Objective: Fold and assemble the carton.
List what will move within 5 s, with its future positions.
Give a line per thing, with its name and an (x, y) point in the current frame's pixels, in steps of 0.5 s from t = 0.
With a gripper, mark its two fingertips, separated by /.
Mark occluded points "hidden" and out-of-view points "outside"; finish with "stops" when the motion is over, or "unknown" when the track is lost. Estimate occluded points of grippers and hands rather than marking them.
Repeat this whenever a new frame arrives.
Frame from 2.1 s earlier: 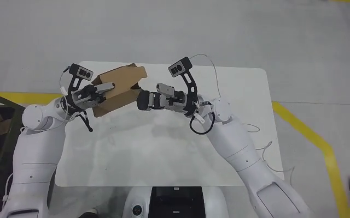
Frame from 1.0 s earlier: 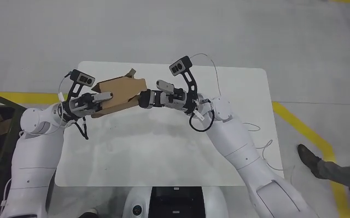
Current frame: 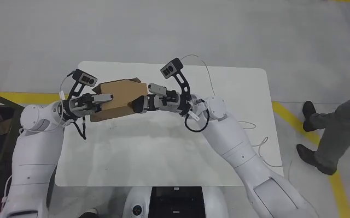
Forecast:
brown cardboard carton: (118, 99) (116, 101) (118, 106) (118, 108) (119, 109) (120, 107) (120, 106) (120, 106) stops
robot's left gripper: (114, 97)/(113, 96) (112, 97)/(112, 97) (112, 100)/(112, 100) (115, 107)/(115, 106) (117, 105)/(116, 105) (116, 104)/(116, 104) (118, 102)/(118, 102) (120, 103)/(119, 103) (120, 106)/(120, 105) (120, 103)/(120, 103) (125, 103)/(125, 103)
robot's right gripper: (152, 86)/(131, 102) (161, 80)/(137, 95) (172, 73)/(148, 86) (169, 85)/(142, 93) (166, 92)/(137, 102) (166, 86)/(140, 96) (168, 82)/(143, 98) (162, 85)/(140, 100) (156, 91)/(134, 109) (163, 89)/(139, 106) (163, 90)/(143, 101)

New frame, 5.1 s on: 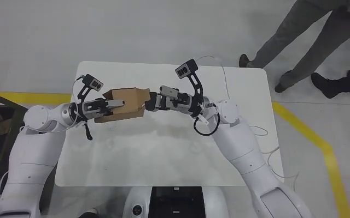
brown cardboard carton: (122, 105) (122, 104) (121, 106) (119, 106) (118, 107) (117, 107) (118, 107) (118, 108) (118, 109) stops
robot's left gripper: (125, 102)/(125, 102) (127, 101)/(126, 101) (124, 103)/(124, 103) (121, 104)/(121, 104) (118, 107)/(118, 107) (117, 103)/(117, 103) (117, 104)/(116, 103) (114, 103)/(114, 102) (113, 103)/(113, 103) (114, 105)/(114, 105) (116, 107)/(115, 106)
robot's right gripper: (163, 89)/(144, 100) (164, 87)/(145, 94) (158, 89)/(145, 97) (152, 96)/(141, 104) (149, 97)/(139, 104) (145, 116)/(135, 101) (137, 111)/(137, 93) (137, 97)/(138, 93) (135, 107)/(141, 89) (132, 110)/(141, 87) (131, 112)/(141, 86)

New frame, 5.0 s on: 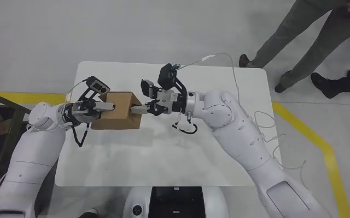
brown cardboard carton: (117, 111) (116, 109) (114, 106) (119, 112) (130, 113) (142, 113) (145, 113) stops
robot's left gripper: (116, 107)/(116, 107) (113, 105)/(113, 105) (121, 102)/(121, 102) (131, 114)/(131, 113) (138, 115)/(139, 115) (144, 114)/(154, 115) (145, 109)/(164, 109) (141, 93)/(151, 97) (113, 74)/(119, 86) (87, 74)/(95, 96) (76, 73)/(85, 95)
robot's right gripper: (131, 112)/(140, 86) (135, 111)/(147, 84) (143, 111)/(153, 81) (150, 115)/(159, 83) (155, 114)/(165, 84) (158, 109)/(169, 83) (156, 107)/(167, 81) (158, 103)/(169, 77) (157, 106)/(170, 80) (139, 120)/(156, 91) (136, 123)/(155, 94)

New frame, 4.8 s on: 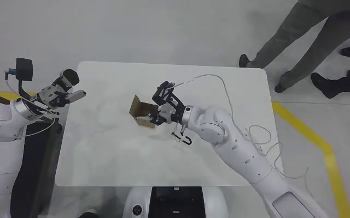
brown cardboard carton: (144, 113) (144, 113) (144, 112) (147, 109) (155, 99) (159, 96) (167, 91) (168, 91) (168, 91) (170, 90) (173, 90)
robot's right gripper: (137, 121)/(155, 93) (137, 122)/(156, 94) (138, 131)/(159, 106) (152, 115)/(176, 99) (149, 117)/(172, 98) (154, 105)/(180, 91) (172, 99)/(200, 89) (152, 95)/(182, 83) (161, 91)/(191, 83) (162, 98)/(192, 87) (151, 91)/(183, 80)

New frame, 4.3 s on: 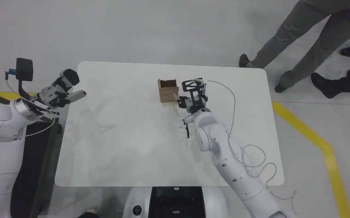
brown cardboard carton: (168, 90) (172, 90) (175, 90) (178, 90) (179, 91) (180, 94) (180, 96) (177, 94) (165, 88) stops
robot's right gripper: (171, 94)/(202, 87) (152, 94)/(183, 82) (161, 88)/(192, 81) (173, 92)/(205, 87) (171, 90)/(194, 88) (191, 88)/(191, 88) (183, 90)/(189, 89) (185, 92)/(186, 92) (176, 89)/(176, 89) stops

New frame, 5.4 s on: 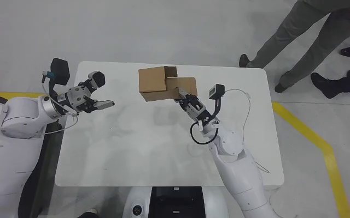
brown cardboard carton: (164, 85) (162, 89) (160, 91) (157, 91) (155, 90) (153, 90) (153, 88) (153, 87) (153, 89) (156, 98) (163, 106)
robot's left gripper: (103, 75)/(113, 106) (127, 77)/(134, 113) (130, 79)/(137, 115) (133, 82)/(142, 117) (136, 79)/(142, 114) (137, 79)/(143, 113) (140, 82)/(145, 108) (140, 82)/(145, 107) (138, 82)/(143, 105) (142, 91)/(145, 114) (150, 97)/(152, 121)
robot's right gripper: (176, 87)/(176, 88) (172, 94)/(172, 94) (170, 96)/(170, 96) (167, 94)/(167, 95) (166, 94)/(166, 94) (165, 93)/(165, 94) (164, 93)/(164, 93) (166, 89)/(163, 94) (186, 79)/(181, 88) (186, 87)/(186, 87) (167, 104)/(167, 104)

